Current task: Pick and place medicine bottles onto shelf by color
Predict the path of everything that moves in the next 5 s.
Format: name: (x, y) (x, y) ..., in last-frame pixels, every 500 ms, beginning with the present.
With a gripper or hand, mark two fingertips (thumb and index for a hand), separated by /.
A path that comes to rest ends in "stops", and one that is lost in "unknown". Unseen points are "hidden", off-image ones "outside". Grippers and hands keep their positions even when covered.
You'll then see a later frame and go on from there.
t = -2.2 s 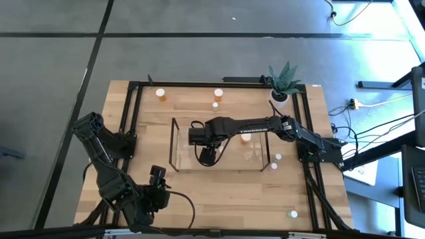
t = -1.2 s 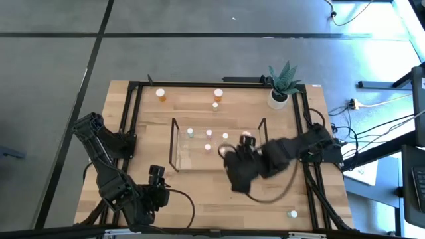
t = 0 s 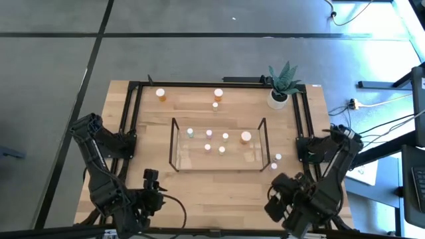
robot's right gripper: (271, 196)/(279, 187) (279, 190)/(289, 184) (278, 186)/(289, 182) (275, 178)/(284, 171) (276, 181)/(277, 170) (276, 178)/(277, 167) (274, 174)/(274, 164) (273, 172)/(273, 162) (273, 174)/(273, 164) (274, 174)/(273, 166) (273, 178)/(273, 172)

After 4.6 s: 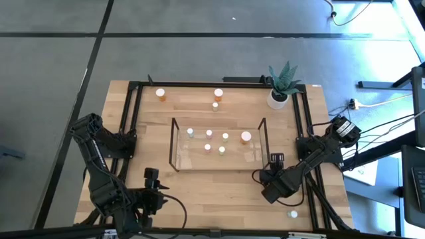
robot's right gripper: (274, 174)/(273, 168) (272, 179)/(273, 172) (272, 179)/(272, 173) (271, 181)/(271, 176) (263, 196)/(264, 191) (248, 189)/(250, 184) (219, 176)/(221, 171) (208, 166)/(209, 161) stops

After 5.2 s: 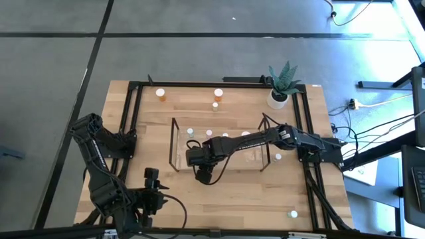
robot's right gripper: (205, 167)/(207, 161) (205, 168)/(207, 160) (203, 165)/(206, 156) (219, 161)/(222, 151) (239, 202)/(242, 191) (262, 227)/(268, 217) (284, 228)/(293, 223) (291, 223)/(300, 217) (292, 220)/(301, 215) (292, 221)/(300, 215) (291, 221)/(298, 213)

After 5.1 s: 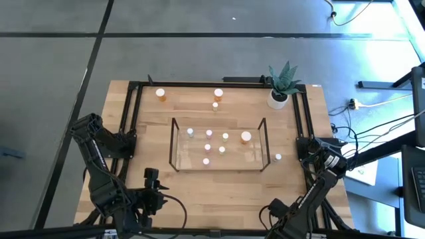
robot's left gripper: (169, 190)/(167, 200) (169, 190)/(167, 200) (173, 184)/(172, 195) (174, 183)/(173, 194) (175, 182)/(174, 192) (176, 180)/(176, 190) (177, 179)/(177, 189) (177, 179)/(177, 189) (177, 179)/(177, 189) (176, 180)/(175, 191) (171, 187)/(170, 197)
robot's right gripper: (291, 221)/(298, 213) (290, 219)/(296, 211) (281, 217)/(288, 208) (289, 213)/(297, 207) (292, 214)/(300, 210) (291, 217)/(300, 213) (290, 217)/(298, 213) (293, 215)/(299, 212) (293, 215)/(298, 213) (279, 218)/(284, 216) (249, 216)/(253, 213)

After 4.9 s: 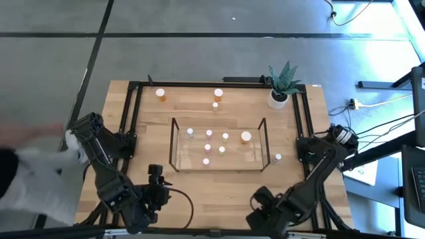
human hand: (57, 125)/(64, 129) (39, 73)/(44, 74) (30, 25)/(36, 26) outside outside outside outside outside outside outside outside
robot's left gripper: (172, 186)/(171, 196) (170, 188)/(169, 199) (165, 193)/(164, 204) (165, 193)/(164, 204) (165, 193)/(164, 204) (165, 193)/(164, 204) (165, 193)/(164, 204) (165, 193)/(164, 204) (167, 197)/(166, 207) (190, 207)/(186, 217) (215, 202)/(212, 211)
robot's right gripper: (255, 217)/(259, 213) (231, 209)/(235, 204) (214, 197)/(217, 192) (225, 195)/(228, 191) (227, 196)/(230, 191) (226, 197)/(229, 192) (223, 198)/(227, 190) (223, 194)/(228, 185) (217, 201)/(221, 190) (226, 209)/(229, 196) (231, 204)/(234, 191)

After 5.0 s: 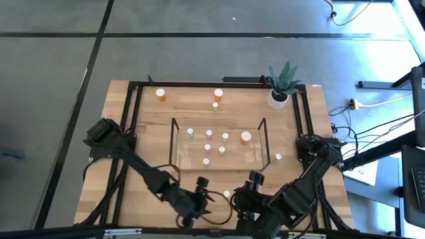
robot's left gripper: (215, 202)/(212, 211) (220, 195)/(218, 204) (221, 195)/(218, 204) (225, 192)/(222, 204) (228, 187)/(225, 203) (230, 187)/(227, 202) (230, 189)/(228, 200) (230, 191)/(228, 198) (229, 194)/(228, 198) (225, 198)/(224, 203) (214, 198)/(213, 204)
robot's right gripper: (231, 204)/(234, 191) (231, 206)/(233, 193) (230, 207)/(232, 194) (230, 208)/(232, 195) (230, 210)/(232, 197) (230, 213)/(231, 199) stops

